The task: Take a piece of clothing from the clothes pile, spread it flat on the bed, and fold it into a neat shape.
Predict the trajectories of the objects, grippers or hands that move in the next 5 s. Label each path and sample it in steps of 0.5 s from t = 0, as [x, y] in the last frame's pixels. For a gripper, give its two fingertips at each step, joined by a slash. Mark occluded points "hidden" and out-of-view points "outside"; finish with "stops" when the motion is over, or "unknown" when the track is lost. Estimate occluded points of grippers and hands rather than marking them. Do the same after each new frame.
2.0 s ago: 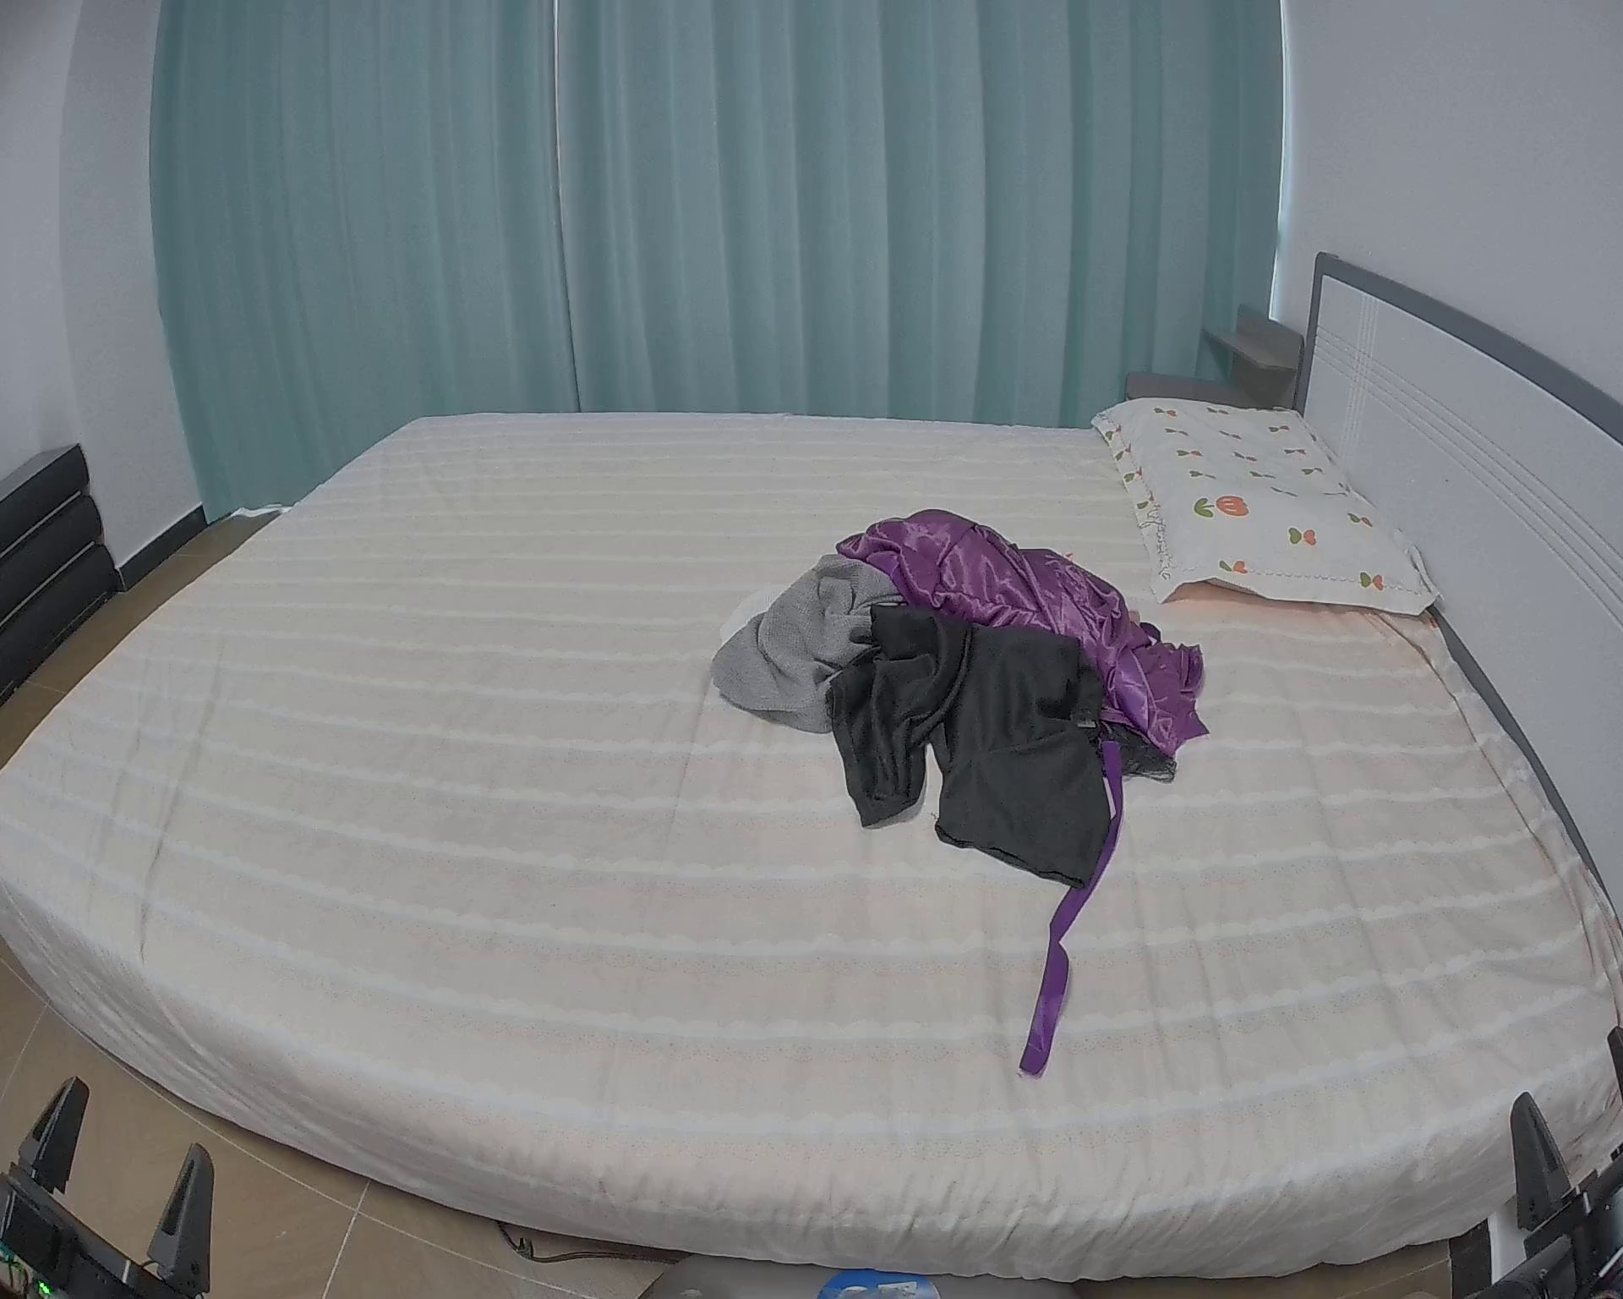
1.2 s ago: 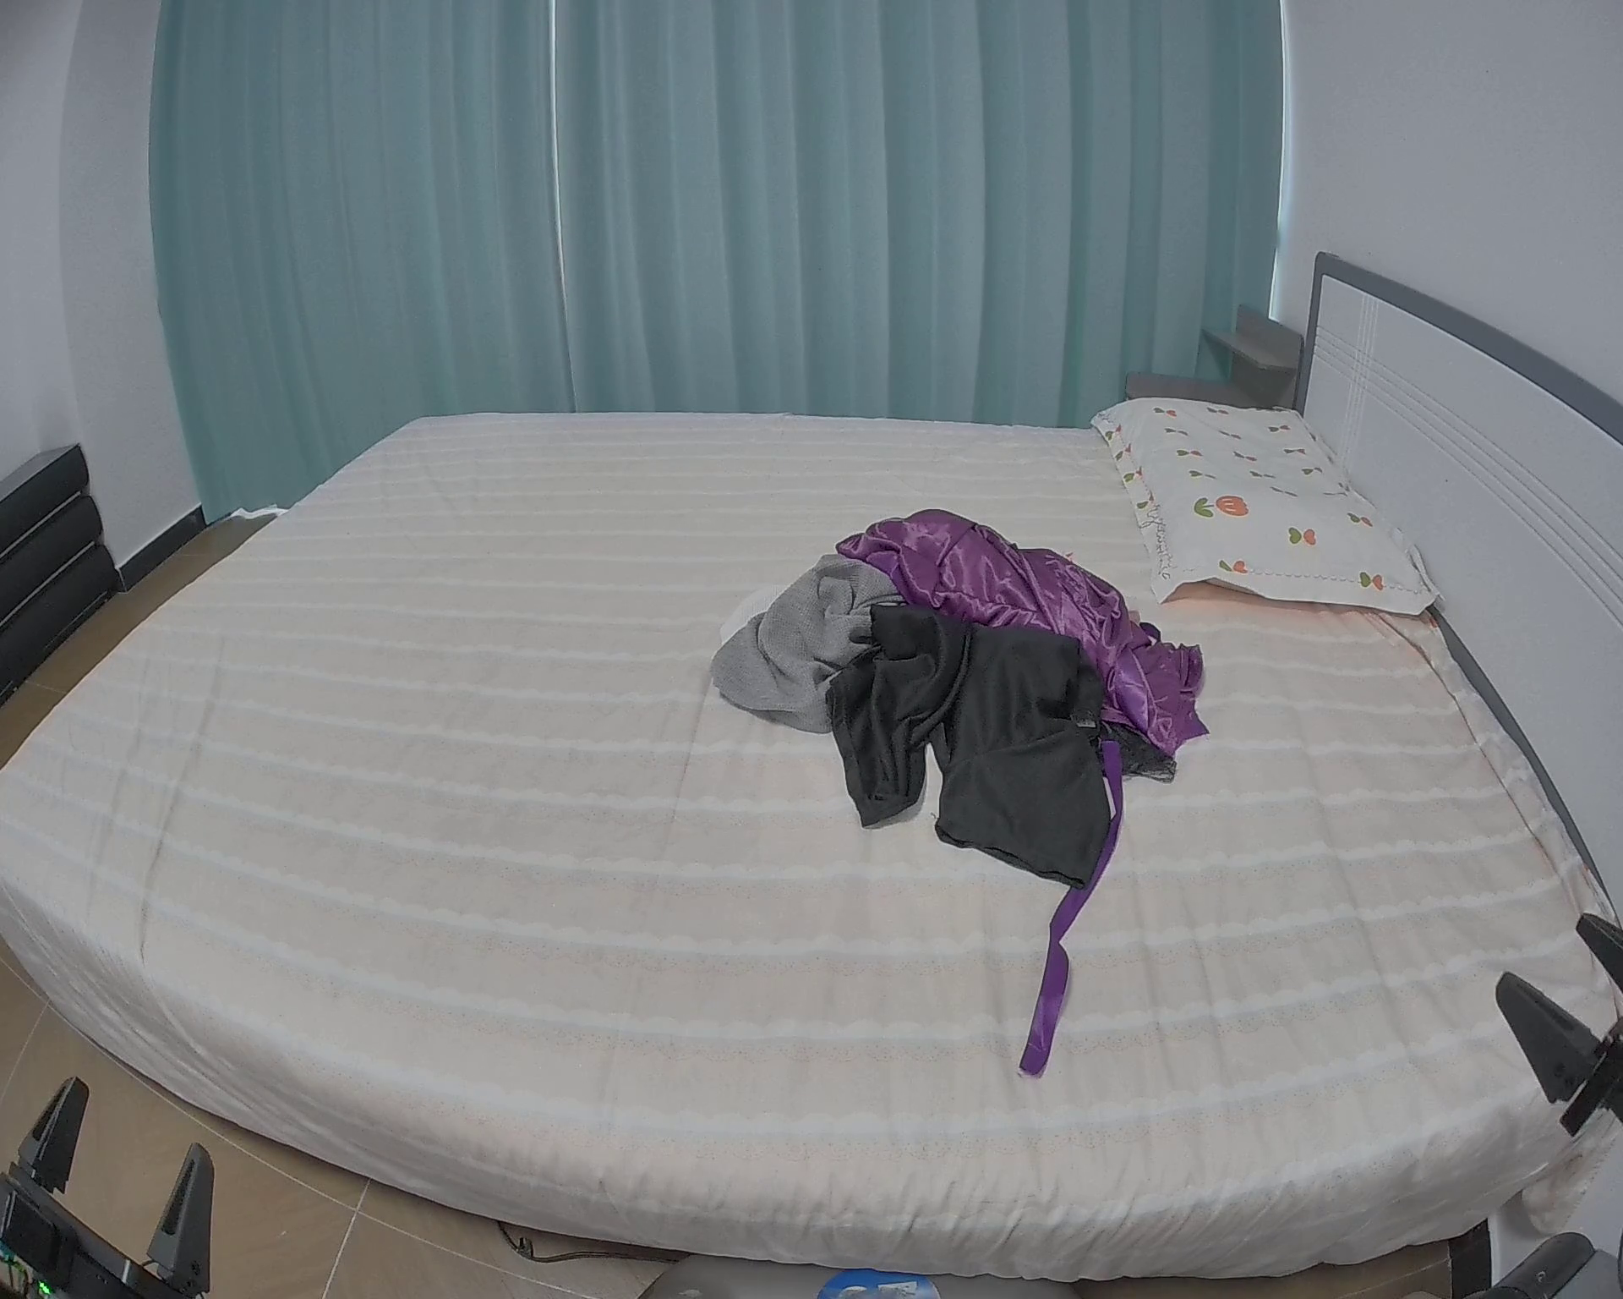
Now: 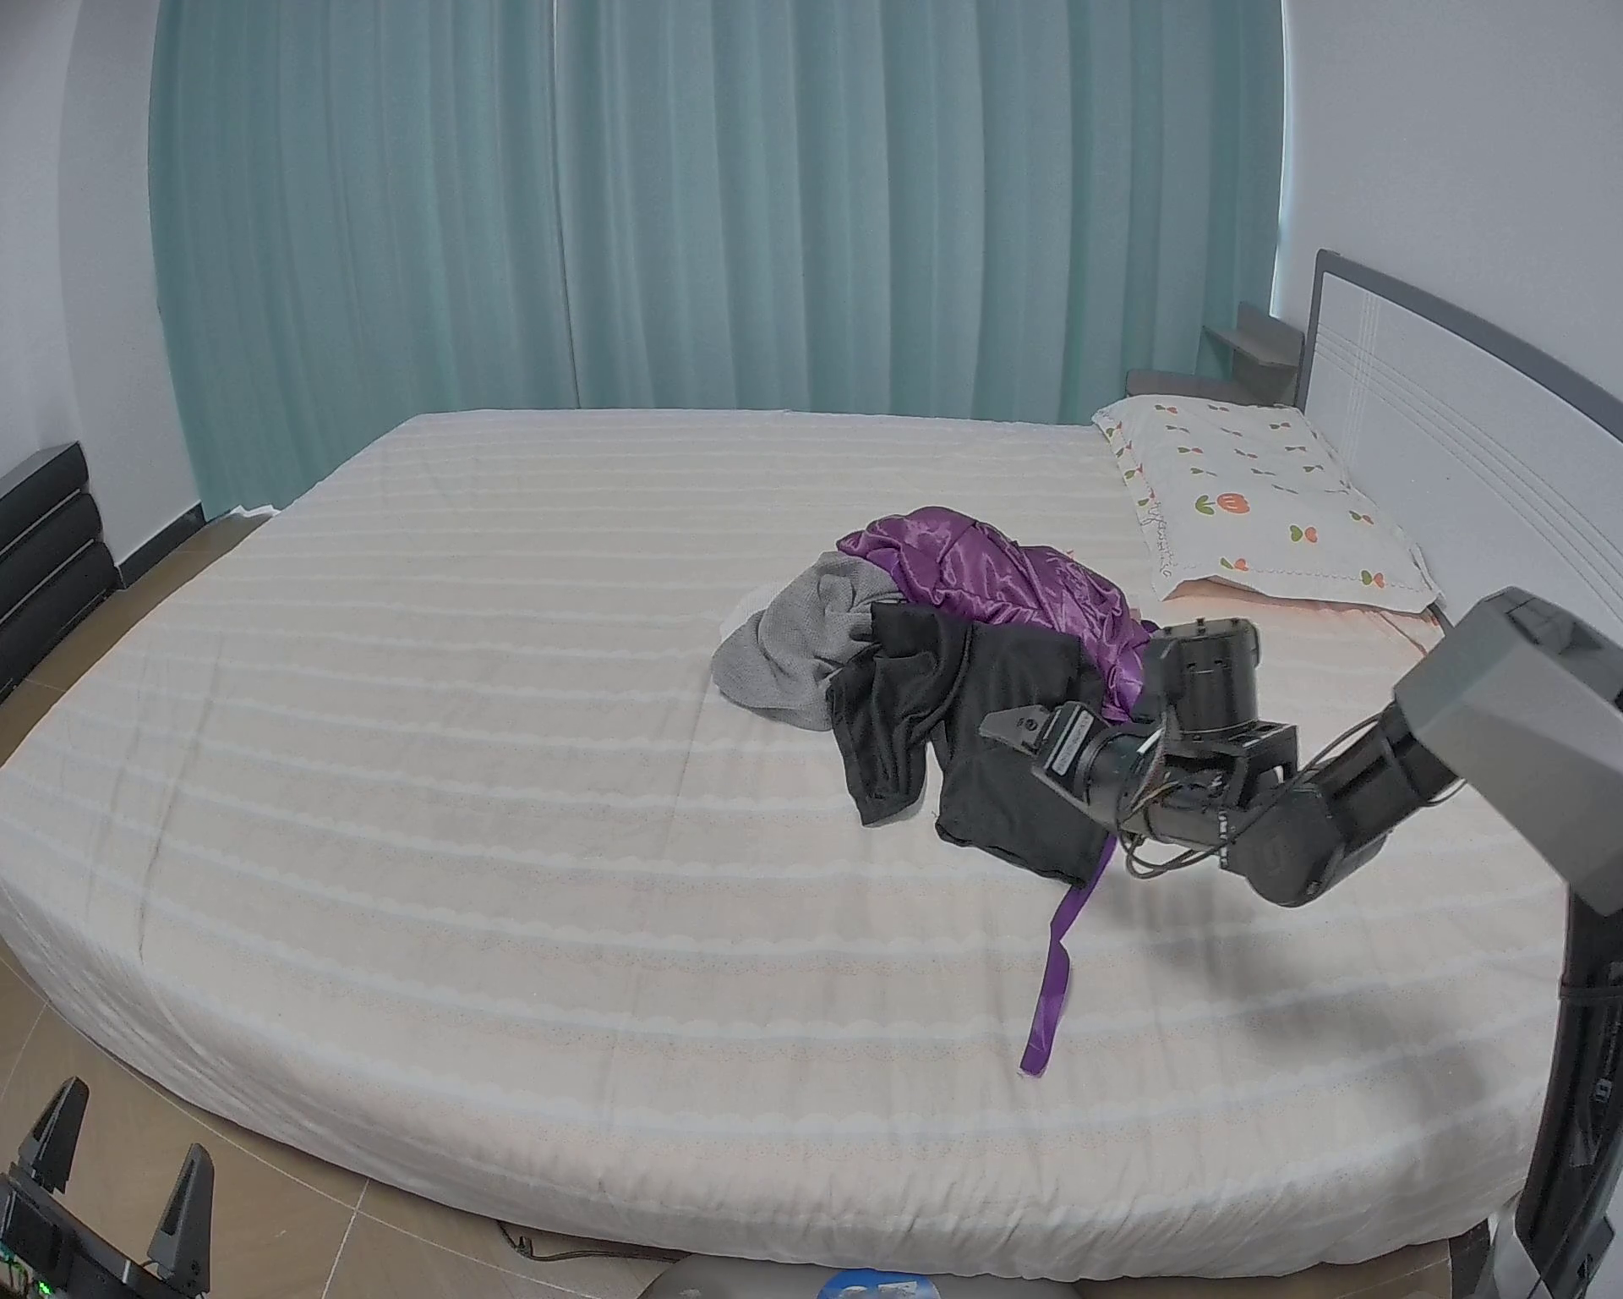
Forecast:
black shorts: [984, 728] [984, 728] [984, 728] [987, 726] [990, 724] [1001, 730] [1024, 749] [1040, 768] [1038, 783] [1035, 804] [1037, 804]
robot's left gripper: [82, 1082]/[197, 1147] [82, 1082]/[196, 1147] [82, 1082]/[197, 1147] [82, 1082]/[197, 1147] [82, 1082]/[197, 1147] [82, 1082]/[197, 1147] [82, 1082]/[197, 1147] [79, 1079]/[196, 1146] outside/[45, 1019] [93, 958]/[209, 1030] [267, 1001]/[391, 1082]
robot's right gripper: [992, 729]/[1075, 792] [960, 807]/[1037, 871] [970, 812]/[1045, 877] [1017, 801]/[1050, 833] [1024, 833]/[1029, 837] [1048, 832]/[1053, 837] [1107, 689]/[1112, 694] [1166, 609]/[1170, 615] [1183, 620]/[1186, 625] [1170, 657]/[1174, 662] [1175, 656]/[1179, 660]

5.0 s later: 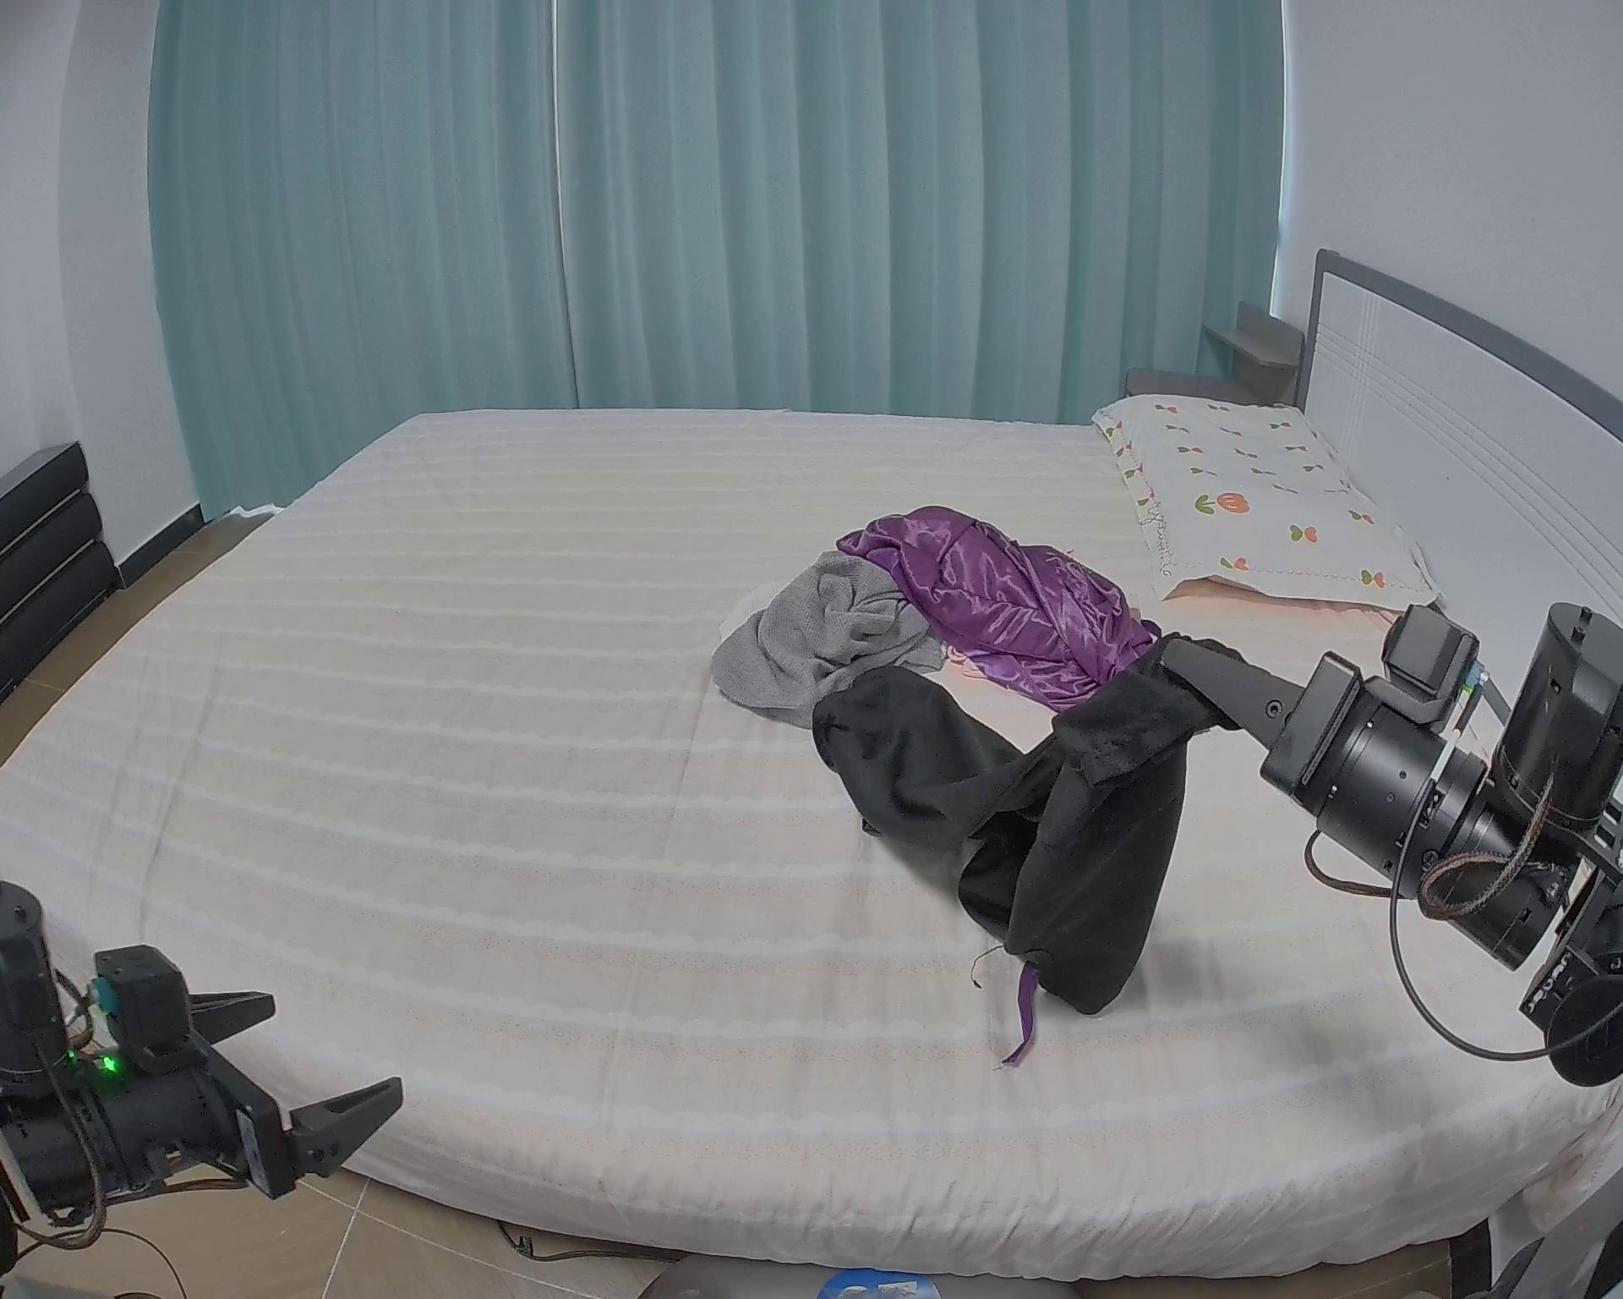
black shorts: [1037, 804] [1040, 794] [1029, 776] [1006, 784] [1014, 787] [996, 756] [1002, 700] [1012, 723] [997, 738] [987, 712] [988, 689]
robot's left gripper: [267, 1001]/[391, 1082] [484, 948]/[615, 1005] [721, 894]/[860, 925] [767, 835]/[903, 849] [774, 768]/[907, 758] [722, 766]/[842, 748] [755, 798]/[868, 791] [751, 867]/[863, 862] [756, 875]/[874, 864] [792, 821]/[907, 799] [774, 776]/[886, 745]
robot's right gripper: [1175, 656]/[1179, 660] [1185, 639]/[1189, 643] [1144, 602]/[1149, 605] [1103, 604]/[1108, 607] [1100, 551]/[1105, 555] [1068, 514]/[1073, 517] [1062, 405]/[1068, 410] [1091, 410]/[1096, 414] [1063, 426]/[1068, 431] [1003, 430]/[1009, 435] [1043, 376]/[1048, 382]

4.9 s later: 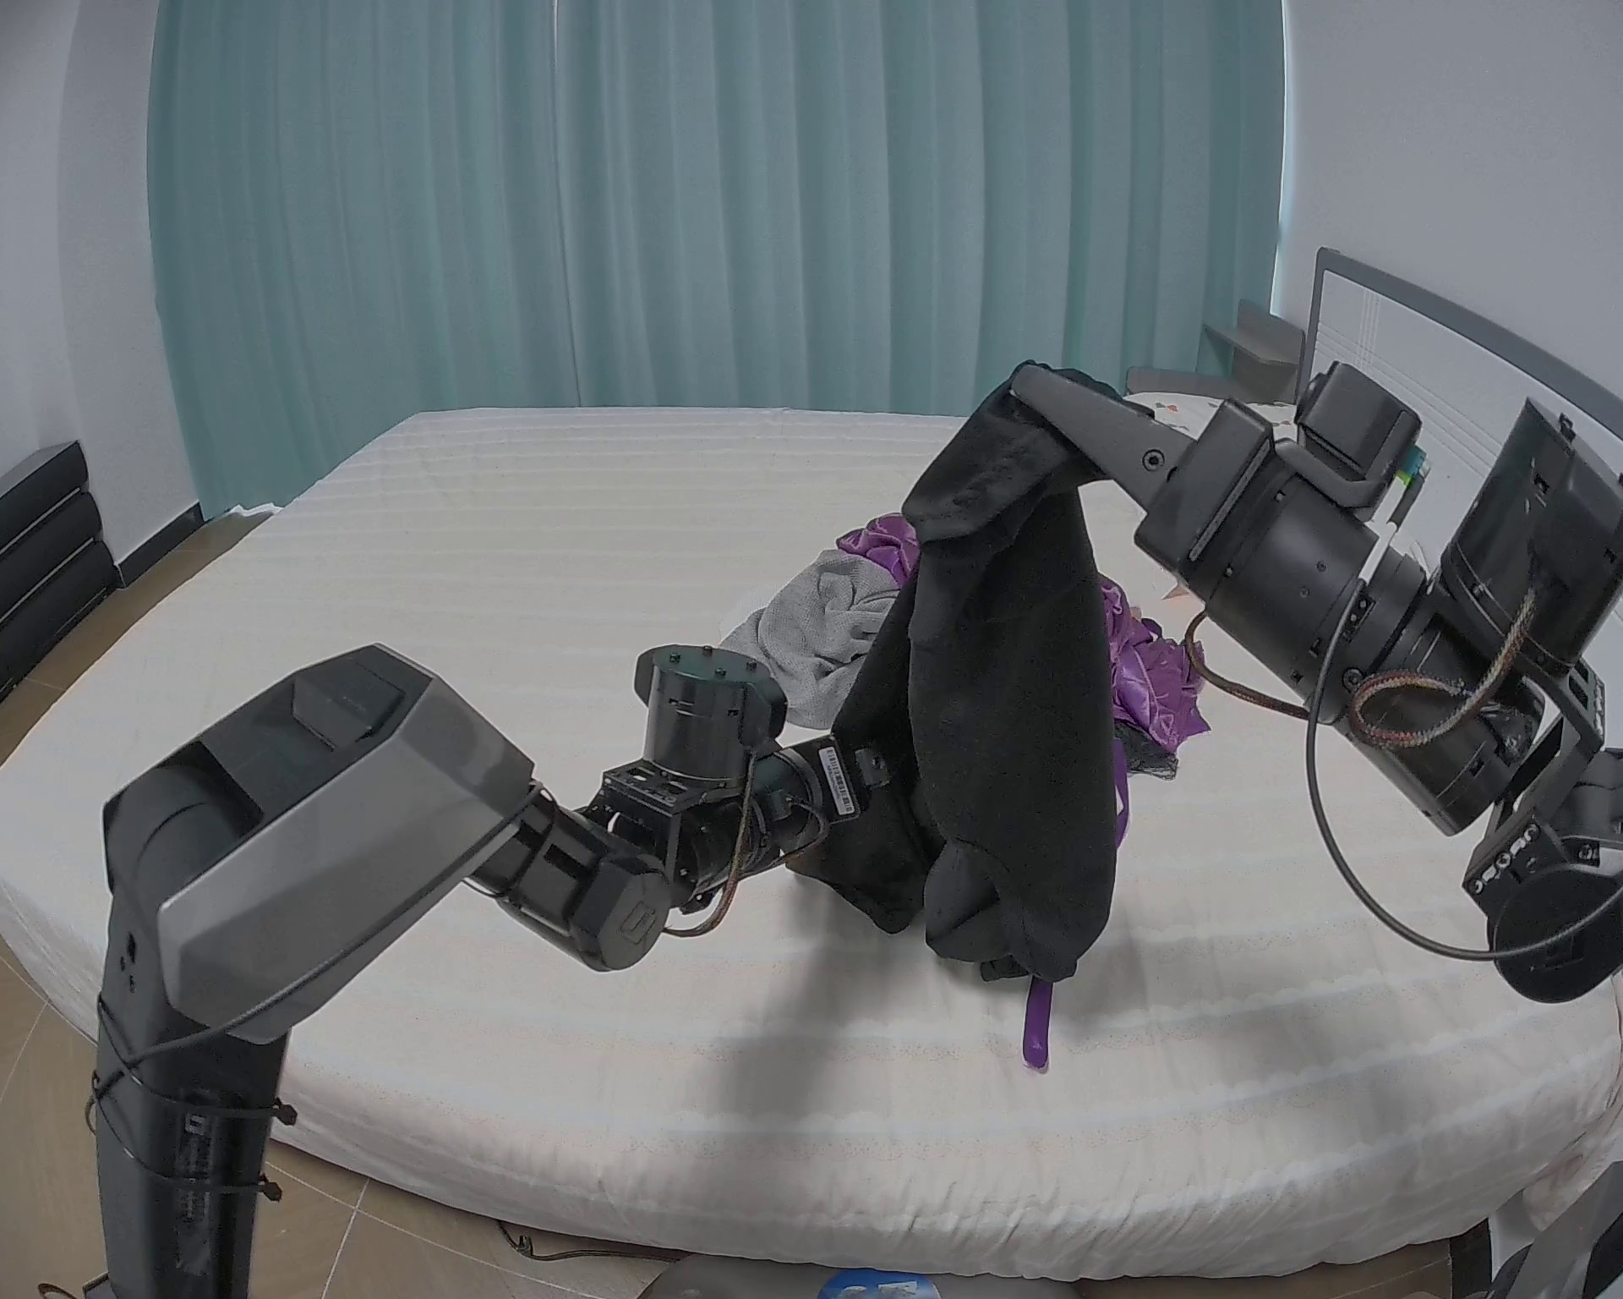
black shorts: [979, 690] [1017, 695] [1026, 728] [1002, 751] [915, 764] [873, 853] [856, 917] [857, 885] [864, 876] [880, 880] [898, 884]
robot's left gripper: [780, 773]/[893, 742] [748, 781]/[859, 766] [790, 818]/[799, 817] [708, 717]/[718, 714] [606, 649]/[615, 643] [602, 787]/[611, 782] [602, 850]/[611, 845] [602, 861]/[612, 856] [601, 835]/[610, 829] [596, 822]/[605, 816] [594, 816]/[602, 811]
robot's right gripper: [1030, 384]/[1035, 390] [1110, 373]/[1115, 379] [1138, 418]/[1142, 423] [1176, 414]/[1181, 420] [1187, 444]/[1192, 449] [1136, 731]/[1141, 735] [1146, 812]/[1151, 815] [1144, 815]/[1149, 818] [1145, 797]/[1150, 801] [1151, 779]/[1156, 783] [1154, 771]/[1158, 775]

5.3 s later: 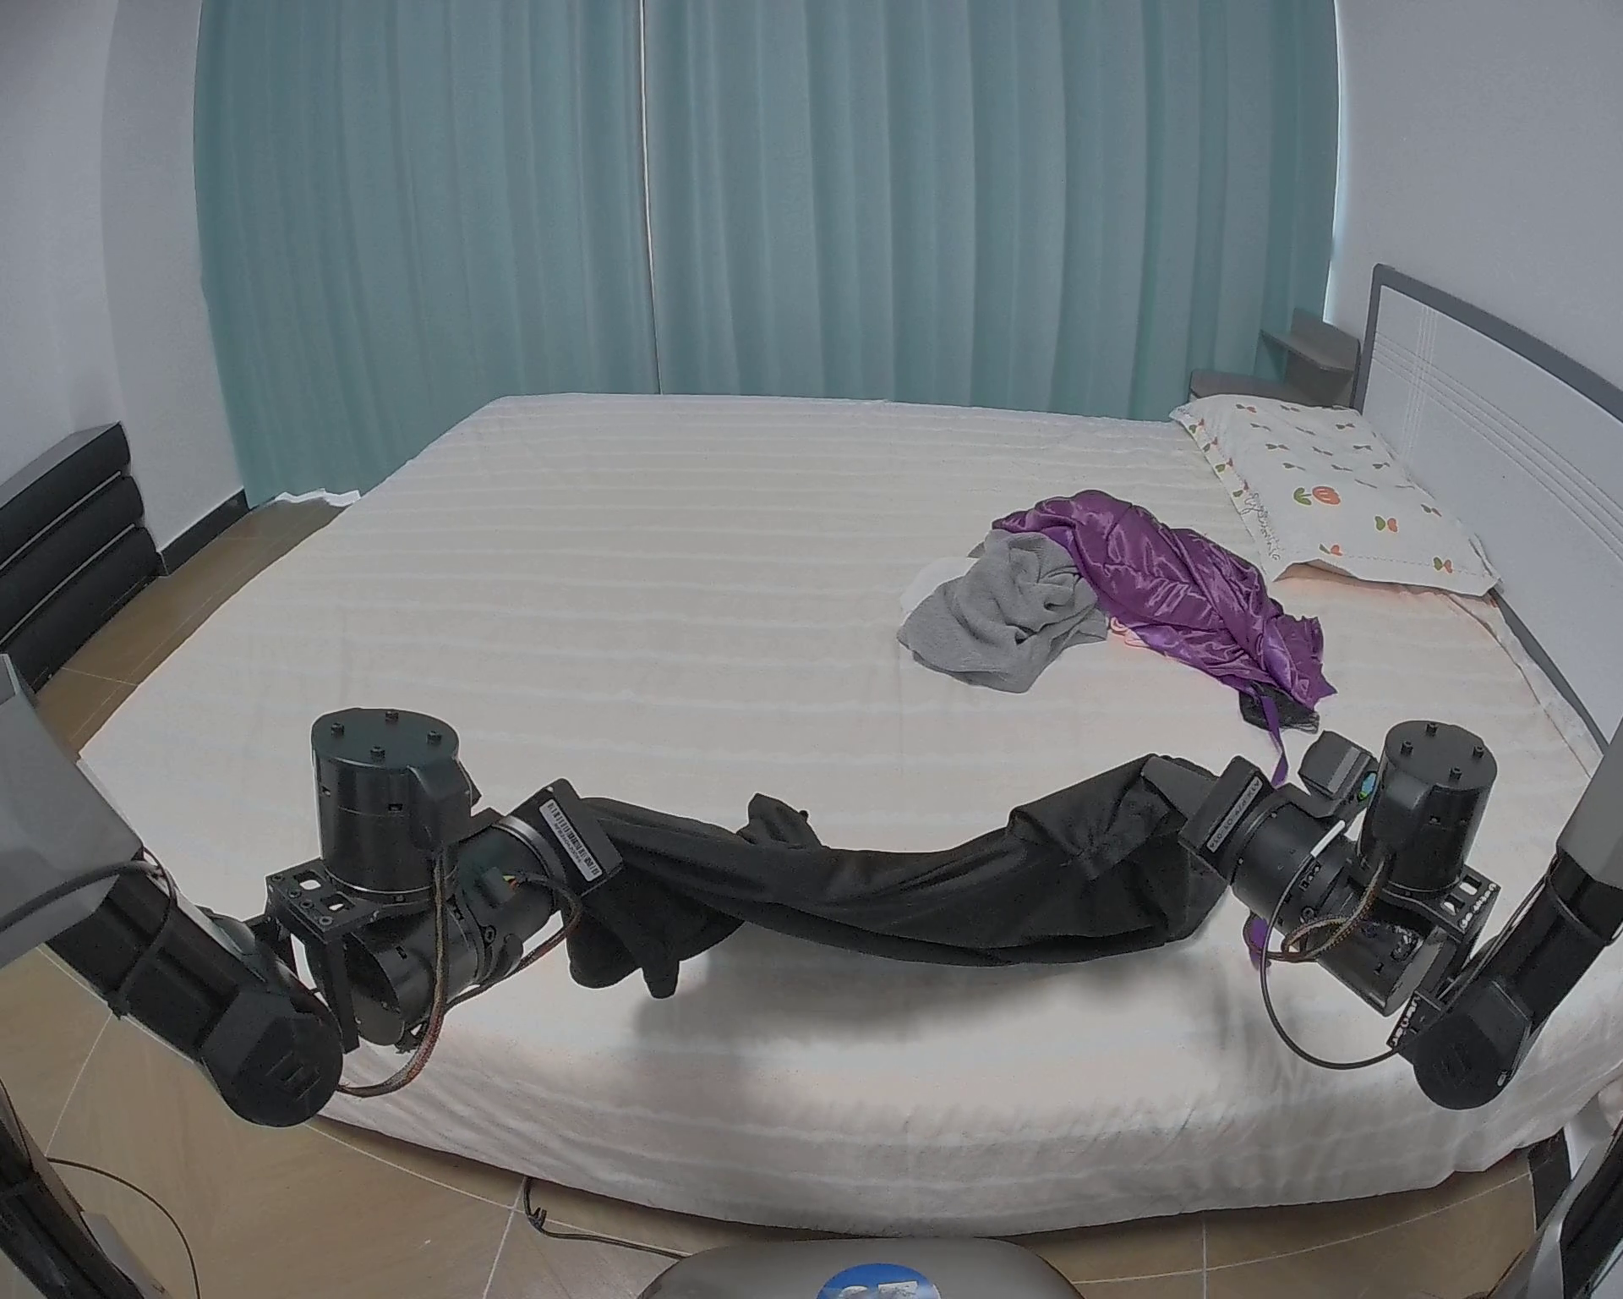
black shorts: [908, 883] [913, 888] [920, 894] [921, 893] [916, 849] [908, 779] [921, 701] [908, 767] [892, 836] [889, 851] [887, 875]
robot's left gripper: [593, 815]/[602, 809] [592, 815]/[601, 809] [591, 818]/[599, 812] [590, 826]/[598, 820] [575, 800]/[584, 794] [535, 711]/[544, 704] [570, 560]/[579, 552] [630, 626]/[638, 620] [656, 699]/[664, 694] [638, 765]/[709, 712] [579, 761]/[659, 695]
robot's right gripper: [1153, 770]/[1158, 774] [1154, 771]/[1159, 775] [1158, 766]/[1162, 770] [1163, 769]/[1167, 774] [1203, 728]/[1206, 732] [1302, 535]/[1304, 542] [1266, 371]/[1270, 379] [1164, 432]/[1169, 438] [1090, 555]/[1096, 559] [1036, 595]/[1106, 651] [1077, 598]/[1147, 658]

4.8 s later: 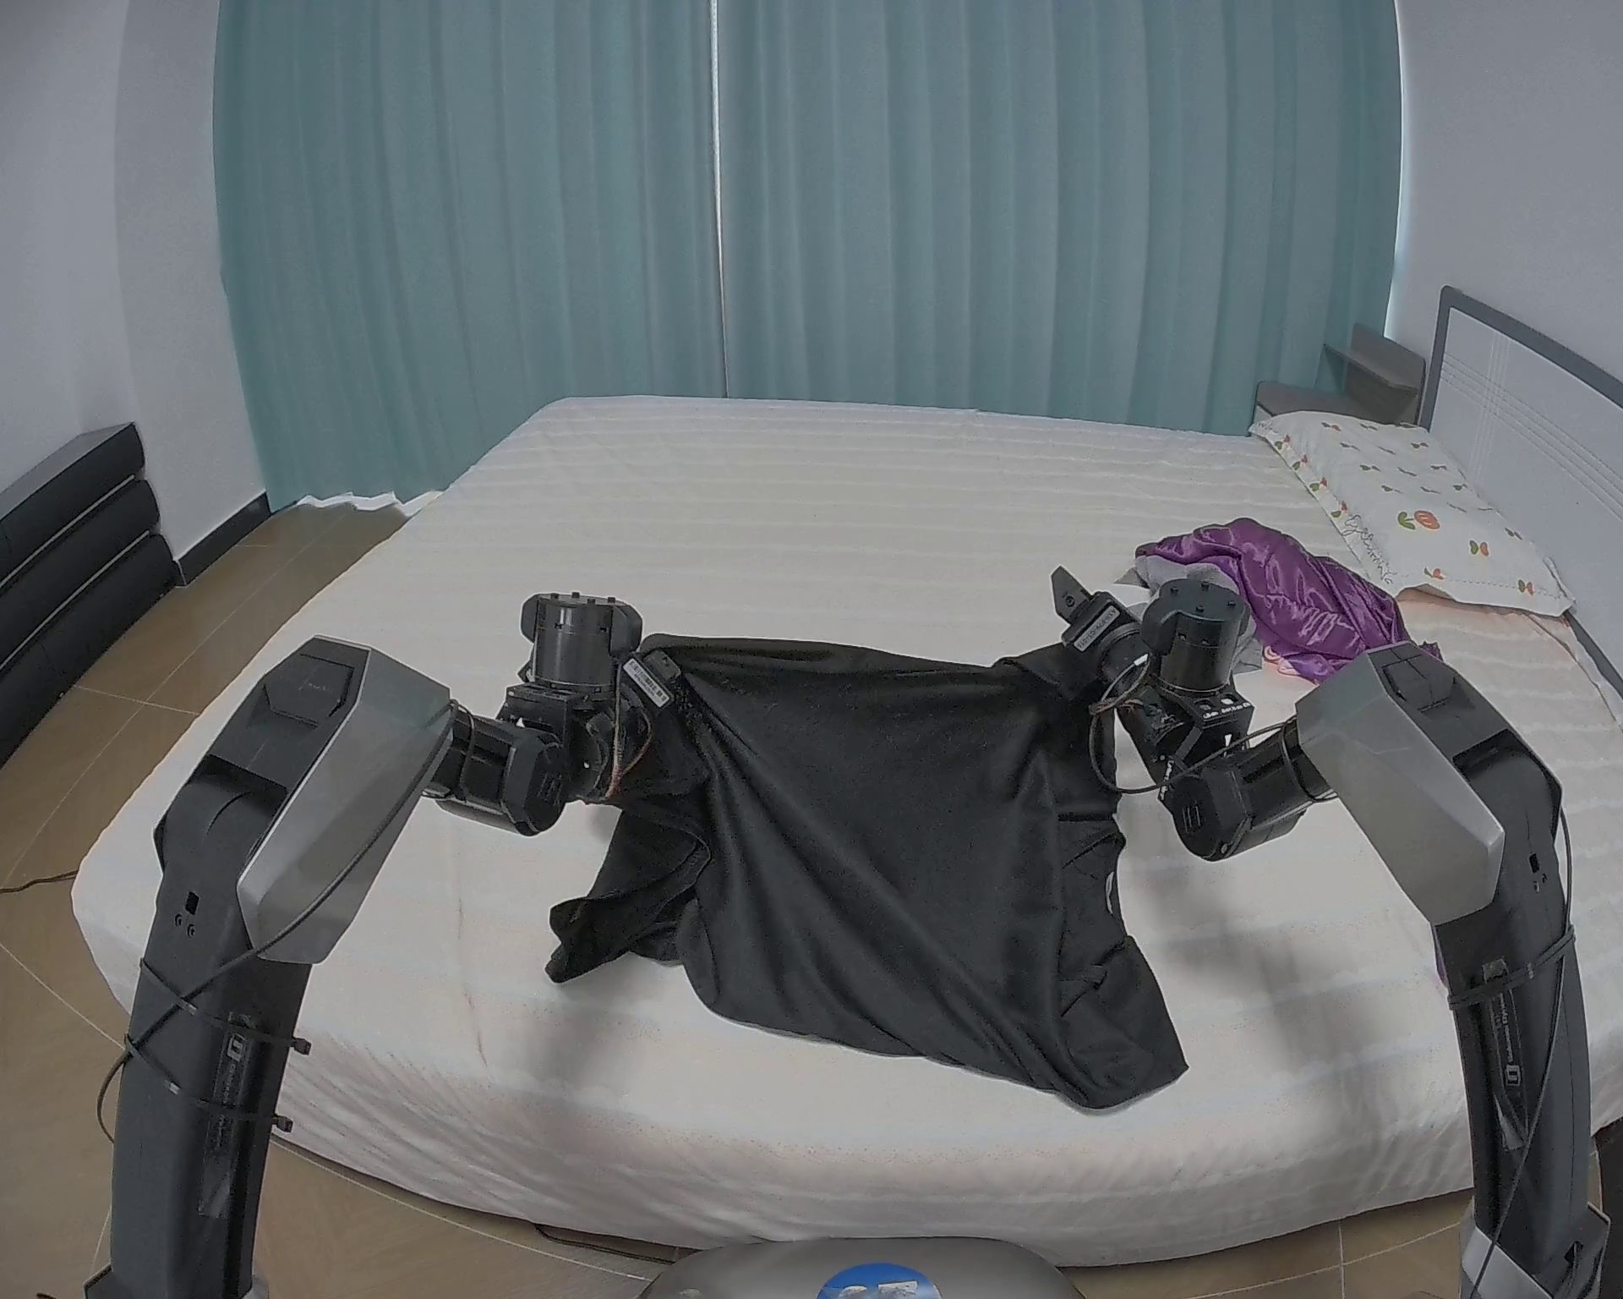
black shorts: [888, 860] [885, 898] [885, 898] [885, 898] [885, 898] [888, 934] [888, 940] [888, 941] [886, 939] [879, 931] [873, 924]
robot's left gripper: [590, 735]/[664, 664] [604, 822]/[688, 760] [570, 788]/[653, 716] [543, 861]/[629, 786] [509, 937]/[589, 850] [504, 949]/[584, 862] [543, 895]/[623, 809] [628, 864]/[710, 787] [631, 798]/[635, 794] [581, 675]/[584, 671] [567, 660]/[577, 651]
robot's right gripper: [1068, 579]/[1138, 641] [1068, 657]/[1140, 713] [1088, 706]/[1152, 772] [1123, 779]/[1184, 851] [1163, 828]/[1216, 906] stops

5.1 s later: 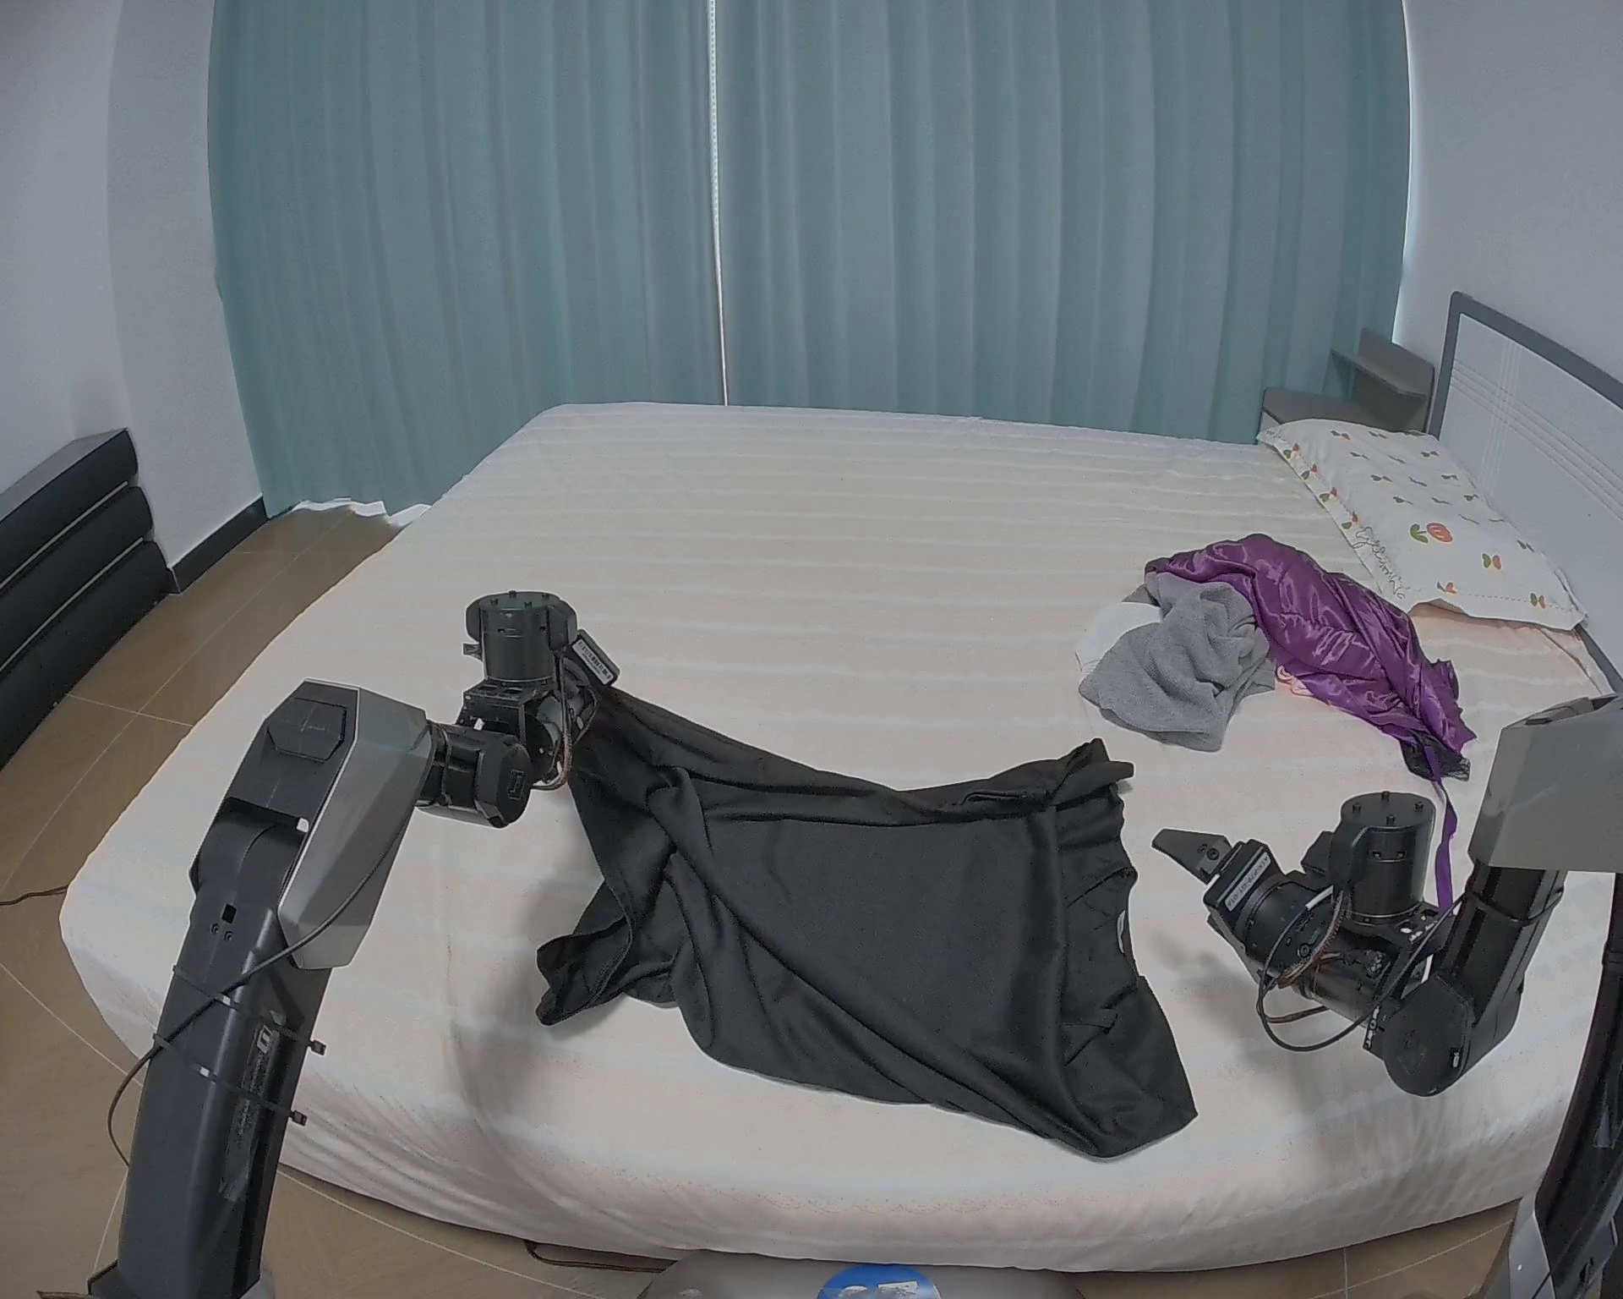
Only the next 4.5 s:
robot's left gripper: [556, 678]/[590, 648] [522, 744]/[596, 682] [522, 850]/[609, 790] [581, 876]/[674, 823] [618, 875]/[643, 861] [528, 821]/[532, 818] [463, 806]/[467, 802] [425, 845]/[492, 776] [443, 963]/[509, 883] [479, 998]/[549, 917]
robot's right gripper: [1162, 842]/[1214, 918] [1161, 846]/[1213, 922] [1158, 851]/[1211, 927] [1153, 855]/[1206, 931] [1153, 856]/[1206, 931] [1154, 856]/[1207, 931] [1153, 859]/[1206, 934] [1152, 862]/[1205, 937] [1148, 867]/[1202, 941] [1143, 873]/[1198, 946]

